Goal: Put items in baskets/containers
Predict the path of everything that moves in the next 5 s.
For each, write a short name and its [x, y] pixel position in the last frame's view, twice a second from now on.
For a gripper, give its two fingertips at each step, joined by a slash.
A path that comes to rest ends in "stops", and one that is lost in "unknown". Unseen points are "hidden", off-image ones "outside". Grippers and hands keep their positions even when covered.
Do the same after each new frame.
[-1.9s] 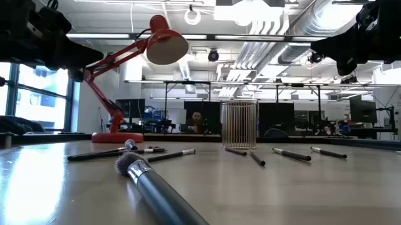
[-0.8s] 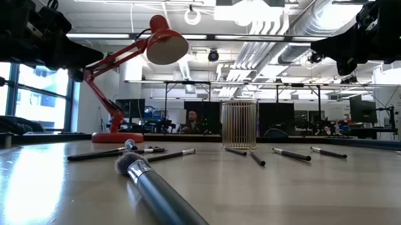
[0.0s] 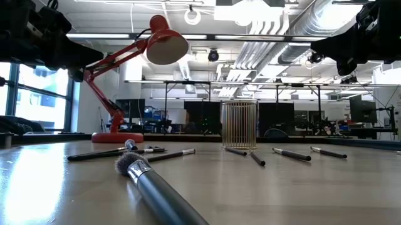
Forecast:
robot's left gripper: [102, 59]/[102, 59] [102, 59]/[102, 59] [103, 60]/[103, 60] [106, 59]/[106, 59] [114, 52]/[114, 52] [125, 69]/[125, 69] [124, 65]/[124, 65] [98, 87]/[98, 87] [90, 103]/[96, 103] [114, 110]/[126, 108] [127, 127]/[139, 125]

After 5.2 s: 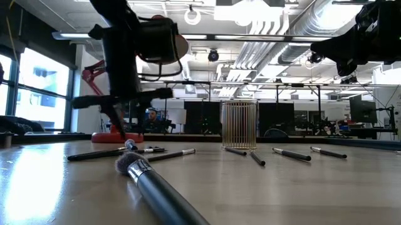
black makeup brush with round fluffy head: [119, 149] [123, 149] [134, 134] [152, 109] [164, 87] [182, 76] [210, 69] [238, 62] [231, 83] [231, 92] [230, 100]
long slim black makeup brush: [98, 154] [94, 153] [68, 153] [30, 153] [10, 152] [5, 151] stops
robot's left gripper: [126, 142]/[138, 140] [123, 155]/[134, 154] [130, 146]/[133, 146] [157, 113]/[160, 113] [166, 78]/[169, 77] [189, 66]/[191, 64] [219, 49]/[222, 47] [238, 54]/[240, 52] [234, 75]/[236, 74] [234, 85]/[236, 84] [233, 90]/[236, 89]
robot's right gripper: [311, 48]/[310, 48] [310, 50]/[310, 50] [310, 50]/[310, 50] [310, 50]/[310, 50] [316, 62]/[316, 62] [358, 103]/[358, 103] [370, 123]/[370, 123] [363, 117]/[363, 117] [359, 117]/[359, 117] [355, 116]/[355, 116] [354, 116]/[354, 116]

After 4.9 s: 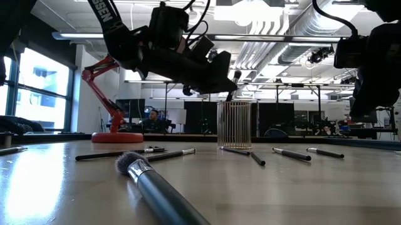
black makeup brush with round fluffy head: [230, 97] [232, 111] [233, 121] stops
black makeup brush with long silver ferrule: [291, 154] [291, 154] [291, 154] [291, 154] [291, 154] [291, 154] [291, 154] [291, 154] [291, 154] [304, 154] [316, 154]
robot's left gripper: [233, 89]/[236, 88] [233, 94]/[236, 93] [232, 89]/[239, 87] [240, 55]/[247, 52] [233, 44]/[244, 35] [166, 77]/[180, 69] [104, 135]/[105, 134] [81, 117]/[81, 117] [78, 115]/[78, 115] stops
robot's right gripper: [354, 116]/[354, 116] [350, 115]/[350, 115] [344, 113]/[344, 113] [338, 112]/[339, 112] [335, 111]/[335, 111] [338, 110]/[338, 110] [325, 101]/[325, 101] [298, 107]/[298, 107] [278, 133]/[281, 133] [278, 145]/[287, 145] [289, 154]/[290, 154]

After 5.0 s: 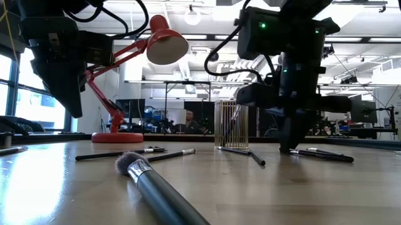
thin black brush with silver ferrule: [233, 151] [233, 151] [233, 151] [233, 151] [233, 151] [233, 151] [233, 151] [233, 151] [227, 151] [198, 151] [187, 151]
black makeup brush with flat tan bristles: [257, 158] [257, 158] [257, 158] [257, 158] [257, 158] [257, 158] [257, 158] [257, 158] [264, 161] [297, 177] [311, 184]
black makeup brush with long silver ferrule: [316, 154] [312, 145] [291, 136] [275, 144] [291, 148] [301, 151] [296, 151] [290, 151] [282, 149] [265, 139] [247, 93]
thin black brush with silver ferrule: [325, 153] [325, 153] [325, 153] [325, 153] [325, 153] [327, 152] [335, 152] [344, 152] [350, 152] stops
robot's left gripper: [78, 115]/[78, 115] [79, 115]/[79, 115] [84, 112]/[84, 112] [98, 107]/[98, 107] [102, 106]/[102, 106] [93, 109]/[93, 109] [89, 109]/[89, 109] [89, 109]/[89, 109] [101, 108]/[101, 108] stops
robot's right gripper: [289, 154]/[290, 154] [286, 137]/[287, 137] [284, 89]/[284, 89] [276, 48]/[276, 48] [308, 92]/[308, 92] [317, 119]/[317, 119] [304, 148]/[315, 148] [304, 159]/[306, 158] [278, 155]/[279, 155] [260, 140]/[260, 140] [244, 85]/[244, 85]

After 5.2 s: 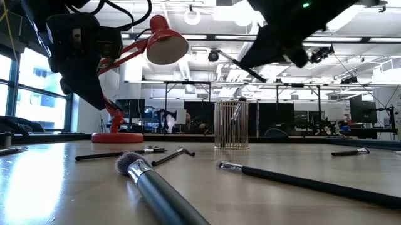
long slim black makeup brush: [5, 151] [5, 151] [5, 151] [5, 151] [5, 151] [5, 151] [5, 151] [5, 151] [7, 151] [15, 152] [50, 153]
black makeup brush with long silver ferrule: [240, 65] [230, 80] [223, 87] [225, 108] [228, 121] stops
robot's left gripper: [103, 107]/[103, 107] [103, 107]/[103, 107] [101, 107]/[101, 107] [101, 107]/[101, 107] [101, 107]/[101, 107] [111, 107]/[113, 104] [125, 96]/[128, 88] [72, 107]/[86, 106] outside/[14, 136] outside/[10, 162] [80, 144]/[80, 144]
robot's right gripper: [239, 67]/[239, 67] [227, 72]/[227, 73] [218, 85]/[218, 85] [218, 85]/[220, 88] [220, 67]/[221, 70] [245, 66]/[245, 66] [292, 99]/[292, 99] [300, 102]/[300, 102] [299, 101]/[299, 101] [284, 92]/[284, 92] [218, 79]/[218, 79]

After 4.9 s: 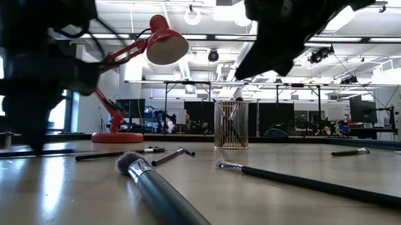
long slim black makeup brush: [38, 153] [100, 152] [123, 147] [129, 144] [143, 139] [152, 137] [161, 133] [167, 129] [175, 120] [183, 110] [191, 101]
thin black makeup brush with dark bristles: [120, 154] [131, 155] stops
robot's left gripper: [51, 153]/[51, 152] [107, 153]/[107, 153] [125, 144]/[125, 144] [127, 143]/[127, 143] [147, 137]/[147, 137] [157, 133]/[157, 133] [164, 131]/[164, 131] [170, 127]/[170, 127] [176, 122]/[176, 122] [177, 122]/[177, 121] [159, 109]/[159, 109]
robot's right gripper: [234, 77]/[234, 77] [196, 103]/[196, 103] [206, 106]/[206, 106] [234, 113]/[234, 114] [210, 118]/[216, 128] [198, 119]/[207, 134] [193, 115]/[201, 129] [194, 113]/[201, 126] [197, 118]/[197, 119] [194, 114]/[194, 114] [204, 71]/[204, 71]

